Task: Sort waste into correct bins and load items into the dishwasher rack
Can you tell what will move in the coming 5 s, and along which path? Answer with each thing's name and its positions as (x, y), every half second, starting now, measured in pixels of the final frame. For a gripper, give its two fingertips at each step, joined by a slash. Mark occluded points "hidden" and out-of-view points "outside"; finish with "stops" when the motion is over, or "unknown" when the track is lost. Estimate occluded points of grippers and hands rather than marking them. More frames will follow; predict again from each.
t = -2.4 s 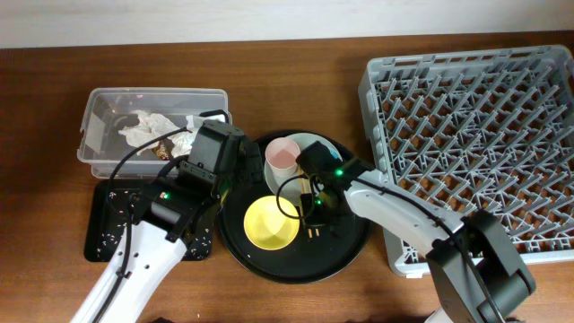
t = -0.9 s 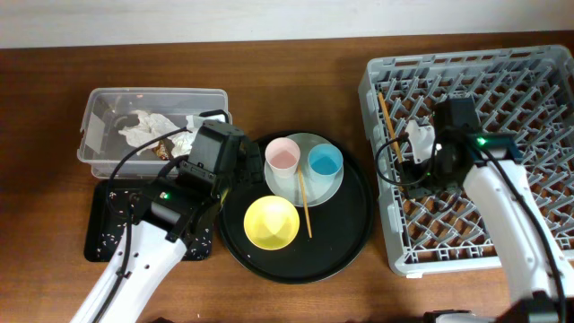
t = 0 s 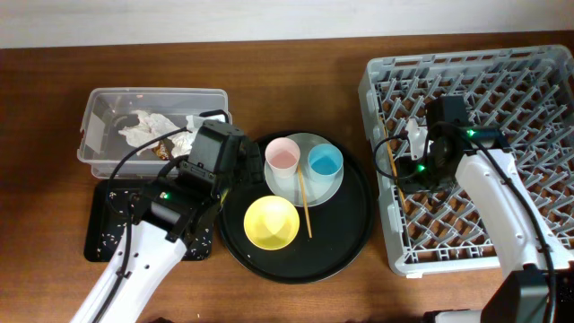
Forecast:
wooden chopstick: (304, 196) (304, 196) (304, 196) (304, 196) (304, 196) (304, 196) (306, 191) (317, 163) (342, 141) (380, 153) (396, 162)
robot's right gripper: (399, 185)/(412, 184) (350, 200)/(365, 202) (308, 217)/(327, 214) (302, 213)/(316, 211) (301, 218)/(313, 216) (306, 224)/(313, 223) (308, 222)/(310, 221) (320, 205)/(322, 205) (362, 189)/(363, 189) (409, 195)/(410, 195) (398, 201)/(414, 199)

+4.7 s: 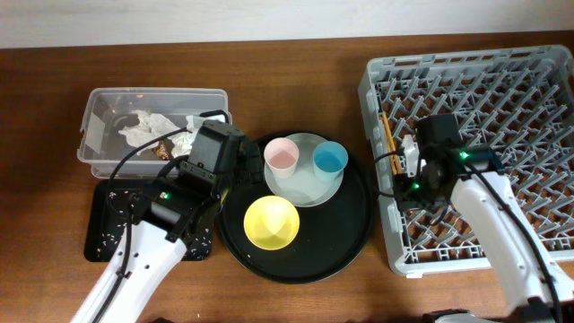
yellow bowl: (272, 223) (272, 223) (272, 223) (272, 223) (272, 223) (272, 223) (272, 223) (272, 223) (274, 223) (277, 223) (330, 192)
blue cup: (330, 161) (330, 161) (330, 161) (330, 161) (330, 161) (330, 161) (330, 161) (330, 161) (329, 160) (326, 158) (318, 154)
robot's right gripper: (405, 200)/(406, 200) (394, 194)/(419, 192) (341, 198)/(366, 197) (341, 202)/(367, 201) (339, 215)/(354, 214) (329, 209)/(331, 209) (311, 235)/(318, 233) (268, 252)/(283, 234) (243, 267)/(257, 244) (255, 242)/(256, 240) (278, 247)/(278, 247)

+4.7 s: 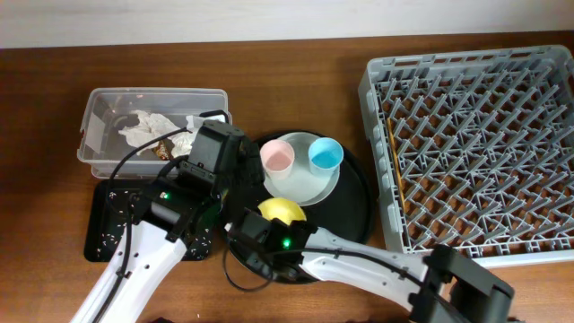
yellow bowl: (279, 223) (363, 171) (408, 121) (429, 86) (420, 102) (432, 125) stops
pink cup: (277, 159) (269, 167) stops
blue cup: (326, 157) (313, 151) stops
pale grey plate: (300, 169) (291, 170) stops
robot's left gripper: (205, 162)/(253, 153) (205, 162)/(253, 153) (205, 162)/(253, 153) (205, 161)/(253, 152) (205, 161)/(253, 152) (205, 161)/(253, 152) (205, 161)/(253, 152) (205, 161)/(253, 152) (205, 161)/(253, 152) (205, 161)/(253, 152) (230, 149)/(236, 148)
robot's right gripper: (264, 247)/(264, 246) (324, 208)/(324, 208) (434, 95)/(434, 95) (436, 92)/(436, 92) (431, 101)/(430, 101) (473, 104)/(470, 106) (494, 84)/(492, 84) (413, 141)/(411, 132) (406, 137)/(405, 134) (393, 175)/(407, 177) (437, 200)/(467, 203)

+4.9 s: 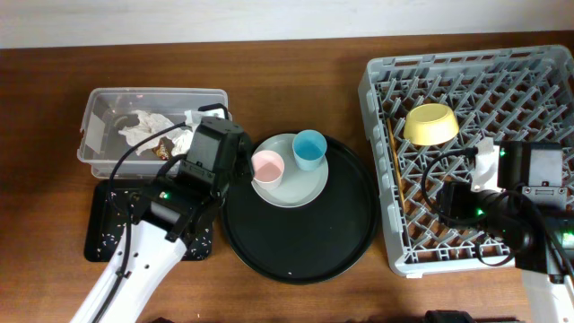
pink cup: (267, 170) (267, 170) (274, 167) (292, 161) (313, 157) (329, 168) (335, 174) (335, 173) (341, 172) (335, 161) (421, 161)
robot's left gripper: (217, 151)/(244, 146) (243, 171)/(256, 168) (253, 178)/(254, 178) (267, 134)/(267, 134) (297, 152)/(297, 152) (317, 162)/(317, 162) (322, 166)/(322, 166) (322, 165)/(322, 165) (328, 166)/(328, 166) (278, 119)/(295, 129) (213, 147)/(240, 140)
robot's right gripper: (438, 197)/(467, 200) (435, 203)/(464, 206) (432, 203)/(466, 207) (381, 200)/(418, 185) (372, 196)/(370, 149) (352, 212)/(340, 165) (349, 202)/(339, 162) (349, 205)/(338, 163) (349, 196)/(341, 167) (340, 180)/(346, 160) (414, 175)/(441, 175)

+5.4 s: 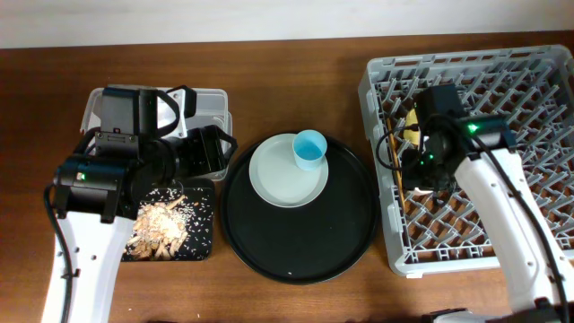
pink cup: (420, 177) (419, 180) (418, 184) (416, 189) stops
blue cup: (309, 150) (309, 150) (309, 150) (309, 150) (309, 150) (306, 150) (315, 139) (313, 154) (331, 165) stops
robot's left gripper: (207, 150)/(235, 143) (207, 151)/(236, 143) (206, 151)/(237, 143) (227, 147)/(246, 144) (285, 139)/(298, 137) (292, 151)/(292, 151) (301, 138)/(301, 138) (302, 146)/(302, 146) (325, 155)/(325, 155) stops
robot's right gripper: (409, 181)/(435, 181) (411, 182)/(436, 182) (405, 185)/(439, 186) (407, 164)/(447, 166) (425, 165)/(470, 168) (425, 169)/(471, 172) (373, 176)/(410, 163) (345, 191)/(359, 154) (336, 191)/(340, 161) (337, 194)/(342, 167) (337, 192)/(344, 170)

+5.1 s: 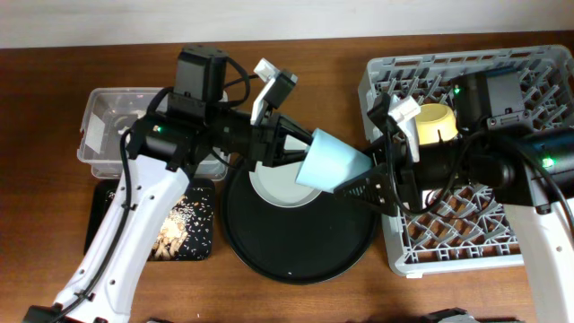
blue cup: (333, 162) (343, 146) (430, 136) (436, 146) (441, 155) (443, 153) (425, 123) (404, 96) (394, 105) stops
robot's left gripper: (327, 152)/(327, 152) (319, 153)/(324, 164) (266, 144)/(292, 152) (242, 154)/(274, 160) (238, 155)/(272, 161) (237, 156)/(271, 161) (235, 155)/(274, 162) (233, 159)/(274, 165) (231, 154)/(272, 160) (102, 144)/(155, 125) (99, 146)/(152, 126)
robot's right gripper: (337, 190)/(343, 168) (349, 167)/(358, 149) (428, 155)/(461, 155) (442, 151)/(470, 155) (434, 151)/(459, 154) (441, 157)/(464, 164) (420, 103)/(443, 105) (401, 106)/(421, 107) (393, 103)/(432, 105) (326, 150)/(347, 142) (326, 158)/(335, 155)

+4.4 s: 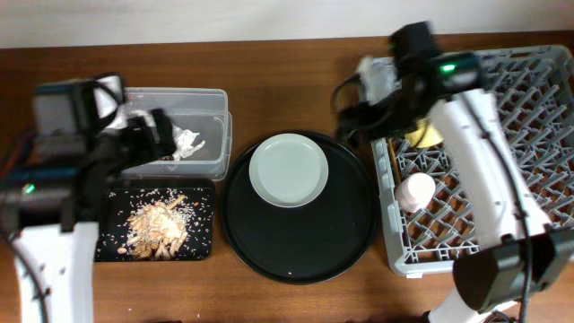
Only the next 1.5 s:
robot's left gripper: (119, 139)/(171, 123) (99, 146)/(152, 126) stops
robot's right gripper: (335, 140)/(374, 130) (327, 150)/(336, 147) (320, 167)/(329, 165) (322, 165)/(322, 165)

